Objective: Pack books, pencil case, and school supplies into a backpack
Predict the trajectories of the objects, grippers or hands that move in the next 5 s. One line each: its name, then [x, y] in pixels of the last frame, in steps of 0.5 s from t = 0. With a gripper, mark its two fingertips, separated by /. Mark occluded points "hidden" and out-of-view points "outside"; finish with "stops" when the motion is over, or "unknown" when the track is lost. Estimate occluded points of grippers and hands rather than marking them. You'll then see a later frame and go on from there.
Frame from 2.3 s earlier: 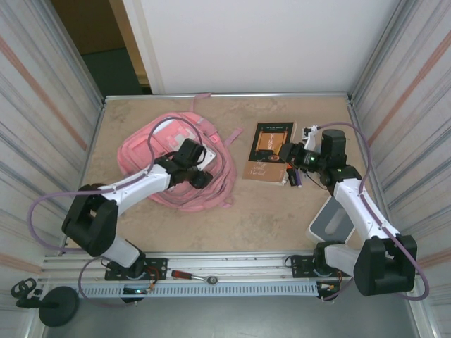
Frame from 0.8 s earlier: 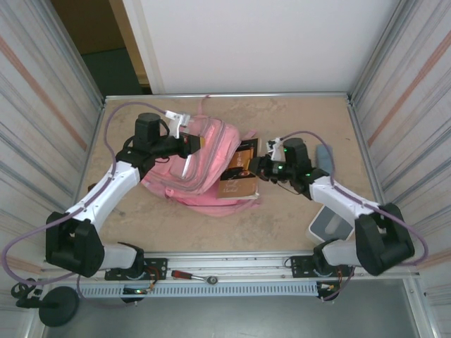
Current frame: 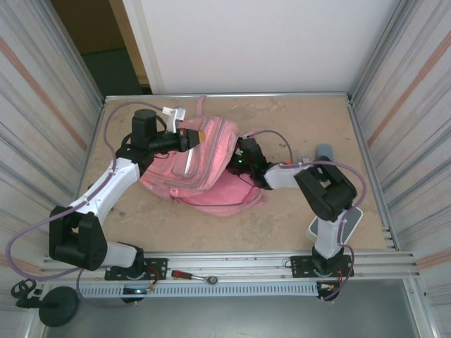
pink backpack: [199, 165] [197, 165] [198, 161] [202, 154] [204, 152] [205, 151] [206, 149] [207, 146] stops
robot's left gripper: [203, 134]/[203, 134] [202, 137]/[202, 137] [209, 141]/[209, 141] [223, 139]/[230, 139] [180, 154]/[195, 164] [177, 162]/[191, 176] [193, 182]/[197, 198] [197, 182]/[198, 189] [199, 179]/[199, 180] [197, 175]/[197, 175] [197, 175]/[197, 175]
robot's right gripper: [213, 154]/[220, 160] [250, 164]/[263, 168] [249, 174]/[250, 174] [258, 134]/[262, 136] [248, 162]/[261, 163] [241, 174]/[245, 175] [253, 158]/[253, 158] [253, 155]/[253, 155] [260, 147]/[269, 149] [225, 190]/[237, 184] [212, 196]/[223, 187]

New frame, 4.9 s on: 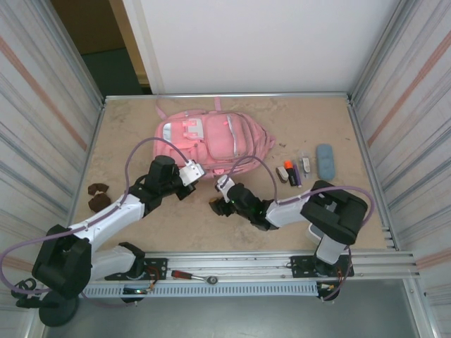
pink backpack: [210, 144] [210, 144] [210, 144] [209, 146] [210, 147] [209, 148] [205, 149] [198, 152] [192, 154] [191, 154] [187, 156]
robot's left gripper: [197, 175]/[197, 175] [198, 175]/[198, 175] [196, 175]/[196, 175] [192, 175]/[193, 175] [192, 171]/[198, 183] [222, 178]/[224, 195] [221, 178]/[221, 179] [198, 172]/[202, 184] [223, 175]/[225, 189] [217, 180]/[217, 180] [202, 180]/[205, 189]
robot's right gripper: [212, 199]/[224, 189] [212, 183]/[220, 178] [220, 180]/[220, 180] [247, 178]/[247, 178] [244, 182]/[244, 182] [239, 188]/[239, 188] [245, 185]/[245, 185] [249, 180]/[249, 180] [235, 188]/[235, 188] [239, 183]/[239, 183] [242, 177]/[242, 177]

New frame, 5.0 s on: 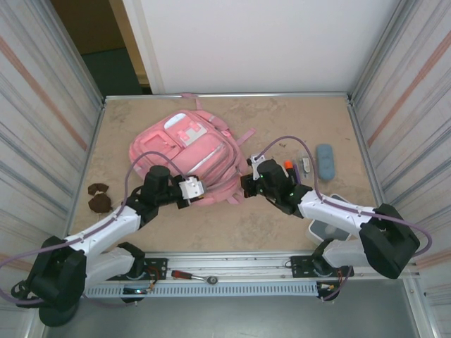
pink backpack: [187, 156] [187, 158] [186, 160] [187, 162] [190, 163] [191, 165] [191, 164] [191, 163] [197, 159] [203, 155] [206, 152]
robot's left gripper: [202, 180]/[205, 190] [221, 176]/[225, 188] [215, 183]/[216, 184] [205, 184]/[205, 185] [204, 184]/[209, 198] [222, 177]/[226, 190] [213, 185]/[213, 186] [206, 185]/[206, 186] [207, 187]/[207, 188] [208, 188]/[208, 189] [187, 166]/[192, 169]
robot's right gripper: [242, 177]/[242, 177] [236, 185]/[236, 185] [238, 180]/[238, 180] [245, 173]/[245, 173] [245, 178]/[245, 178] [241, 181]/[241, 181] [245, 174]/[245, 174] [242, 166]/[245, 166] [238, 148]/[248, 153] [243, 153]/[243, 153] [250, 156]/[250, 156]

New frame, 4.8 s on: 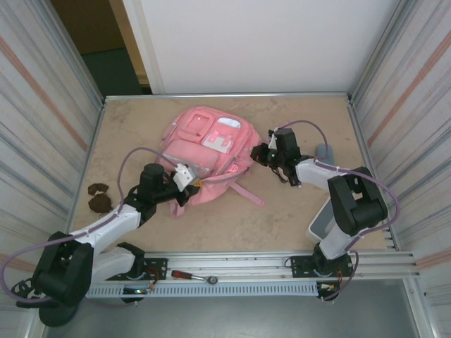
robot's left gripper: [201, 180]/[201, 181] [158, 154]/[172, 154] [159, 161]/[177, 160] [197, 171]/[216, 177] [197, 171]/[216, 177] [200, 173]/[210, 176] [204, 176]/[209, 178] [204, 177]/[209, 179] [206, 177]/[207, 177] [201, 178]/[202, 178] [195, 180]/[196, 180]
robot's right gripper: [251, 153]/[251, 153] [236, 172]/[237, 172] [223, 174]/[232, 173] [230, 175]/[235, 175] [230, 177]/[234, 178] [230, 177]/[234, 178] [230, 178]/[234, 179] [230, 178]/[235, 179] [233, 179]/[238, 180] stops

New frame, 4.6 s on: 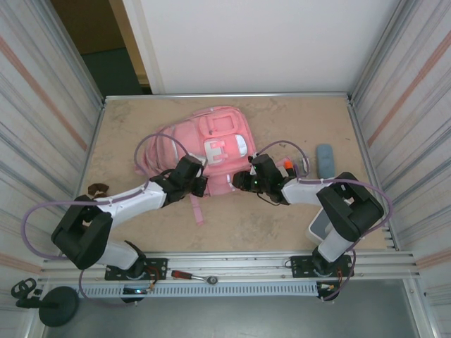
pink backpack: [200, 150] [200, 150] [200, 150] [200, 150] [201, 150] [202, 150] [202, 148] [204, 148] [207, 150] [207, 150] [216, 150]
robot's left gripper: [200, 179]/[200, 179] [196, 181]/[196, 181] [195, 182]/[198, 182] [196, 183]/[196, 183] [186, 181]/[187, 182] [191, 181]/[192, 181] [185, 183]/[186, 183] [200, 181]/[201, 181] [209, 182]/[209, 183] [208, 182]/[208, 182] [193, 179]/[193, 179]
robot's right gripper: [234, 179]/[240, 181] [234, 180]/[239, 181] [234, 180]/[240, 181] [234, 180]/[240, 181] [243, 175]/[250, 176] [237, 182]/[253, 186] [250, 167]/[251, 167] [254, 143]/[264, 146] [230, 183]/[244, 188] [230, 180]/[231, 180] [247, 172]/[247, 172]

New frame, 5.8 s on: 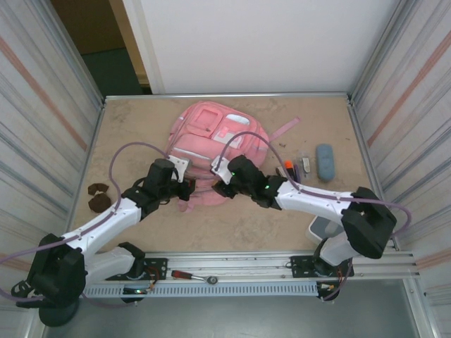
robot's left gripper: [194, 181]/[195, 181] [194, 180]/[195, 180] [182, 176]/[182, 176] [186, 178]/[187, 178] [195, 184]/[196, 184] [195, 184]/[196, 184] [193, 183]/[194, 183] [181, 179]/[182, 179] [194, 187]/[194, 187] [194, 188]/[194, 189] [187, 184]/[188, 184]
robot's right gripper: [215, 182]/[222, 172] [209, 177]/[212, 172] [223, 173]/[223, 172] [234, 169]/[236, 165] [230, 175]/[238, 163] [207, 183]/[213, 170] [210, 178]/[212, 175] [222, 176]/[222, 175] [223, 181]/[229, 170] [209, 185]/[212, 175] [210, 181]/[210, 181]

